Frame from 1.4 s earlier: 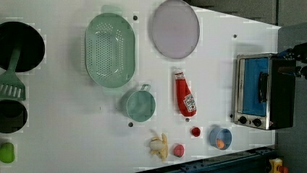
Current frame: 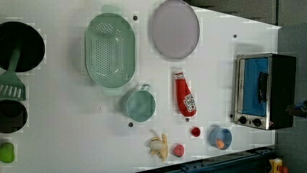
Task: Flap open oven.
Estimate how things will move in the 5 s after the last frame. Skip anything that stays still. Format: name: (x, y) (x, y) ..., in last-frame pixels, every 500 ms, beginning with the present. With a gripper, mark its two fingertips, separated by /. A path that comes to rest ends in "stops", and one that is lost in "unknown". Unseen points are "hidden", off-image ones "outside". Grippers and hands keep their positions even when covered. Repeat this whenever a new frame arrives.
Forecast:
blue oven door with black handle: (255, 86) (255, 86) (255, 86) (255, 86) (255, 86) (255, 86) (255, 86) (253, 86) (246, 86) (233, 86) (228, 86)
black robot gripper: (286, 111)/(287, 108) (285, 99)/(287, 96) (281, 98)/(282, 95) (277, 93)/(278, 91) (271, 92)/(272, 90) (265, 91)/(266, 89) (262, 90)/(263, 88) (256, 88)/(257, 86) (243, 86)/(244, 83) (222, 87)/(223, 84) (207, 88)/(208, 86)

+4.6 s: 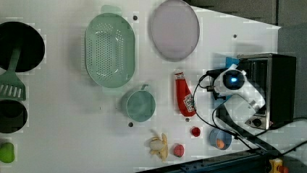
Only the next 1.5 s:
black robot gripper: (216, 87)/(217, 84) (204, 89)/(205, 86) (206, 84)/(207, 81) (227, 72)/(228, 69)

